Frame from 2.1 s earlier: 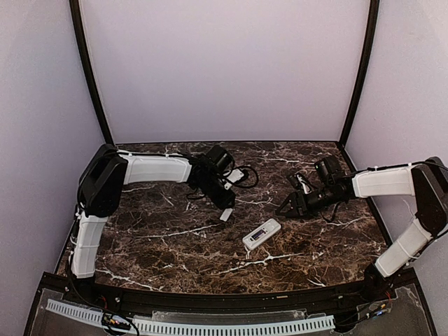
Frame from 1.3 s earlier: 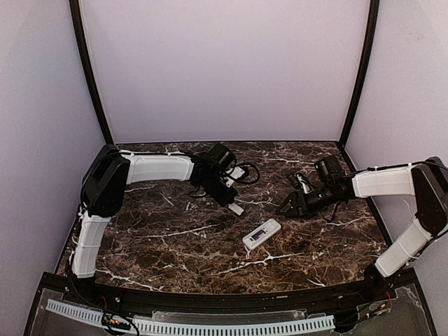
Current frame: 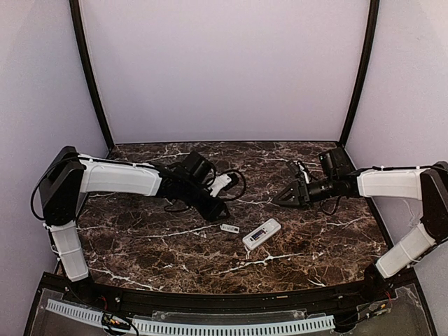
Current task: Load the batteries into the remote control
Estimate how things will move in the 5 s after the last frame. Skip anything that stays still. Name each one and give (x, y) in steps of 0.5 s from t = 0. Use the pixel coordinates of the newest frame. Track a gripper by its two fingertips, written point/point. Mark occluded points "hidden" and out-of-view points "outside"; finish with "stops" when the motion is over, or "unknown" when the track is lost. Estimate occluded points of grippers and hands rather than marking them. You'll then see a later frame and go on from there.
white remote control: (262, 234) (262, 234) (262, 234) (262, 234) (258, 235) (252, 235) (247, 235) stops
left gripper: (223, 220)/(230, 216) (221, 230)/(225, 227) (224, 232)/(228, 225) (223, 233)/(228, 227) (222, 233)/(226, 227) (226, 231)/(230, 225) (229, 231)/(232, 225) (229, 234)/(233, 228) (232, 236)/(236, 230) stops
right gripper: (272, 200)/(275, 204) (278, 206)/(281, 211) (274, 214)/(279, 218) (272, 217)/(277, 221) (270, 221)/(275, 225) (267, 226)/(272, 230) (264, 228)/(269, 232) (263, 226)/(268, 231) (267, 223)/(271, 228) stops

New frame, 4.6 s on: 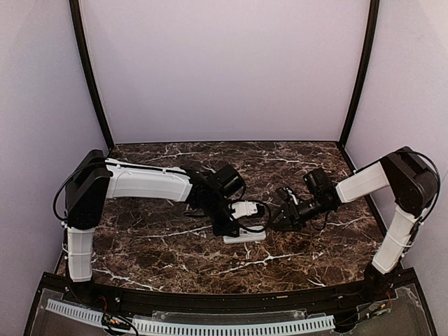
left gripper: (234, 237)/(237, 232) (235, 238)/(238, 233) (234, 236)/(239, 231) (232, 230)/(238, 227) (231, 232)/(237, 229) (232, 233)/(237, 230) (229, 234)/(234, 230) (225, 234)/(231, 231) (216, 235)/(222, 231) (227, 240)/(233, 234) (237, 245)/(238, 232)
right gripper: (269, 223)/(273, 228) (269, 223)/(274, 229) (269, 223)/(273, 228) (268, 223)/(272, 228) (268, 223)/(272, 228) (268, 223)/(272, 228) (268, 223)/(272, 228) (268, 221)/(273, 226) (269, 219)/(274, 223) (283, 197)/(287, 203) (294, 188)/(297, 192)

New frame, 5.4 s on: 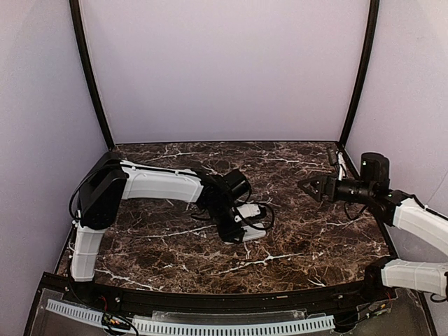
white remote control: (245, 233) (258, 214) (264, 200) (269, 185) (266, 183) (257, 185) (246, 208) (238, 217) (235, 219) (233, 219) (230, 219)
left gripper: (239, 243)/(239, 231) (251, 226)/(245, 216) (257, 214)/(252, 206) (262, 203)/(259, 196) (261, 202)/(258, 195) (223, 177)/(227, 172) (196, 185)/(201, 176) (183, 195)/(188, 182) (178, 199)/(183, 185) (177, 200)/(182, 186) (183, 204)/(188, 190)
right gripper: (298, 183)/(300, 187) (305, 171)/(298, 181) (289, 166)/(289, 181) (273, 160)/(280, 181) (268, 161)/(269, 175) (259, 167)/(254, 174) (243, 188)/(240, 197) (235, 199)/(228, 209) (232, 202)/(221, 212) (228, 203)/(216, 213) (233, 200)/(222, 207)

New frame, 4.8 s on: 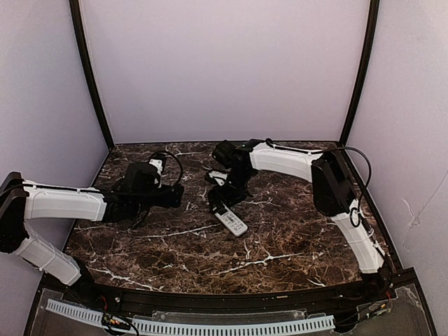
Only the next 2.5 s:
left gripper: (179, 202)/(183, 187) (190, 209)/(196, 197) (203, 220)/(209, 209) (209, 224)/(214, 214) (212, 223)/(217, 212) (202, 202)/(208, 191)
right gripper: (225, 203)/(214, 212) (250, 193)/(241, 198) (252, 206)/(246, 213) (244, 210)/(241, 219) (238, 215)/(235, 226) (249, 208)/(248, 214)

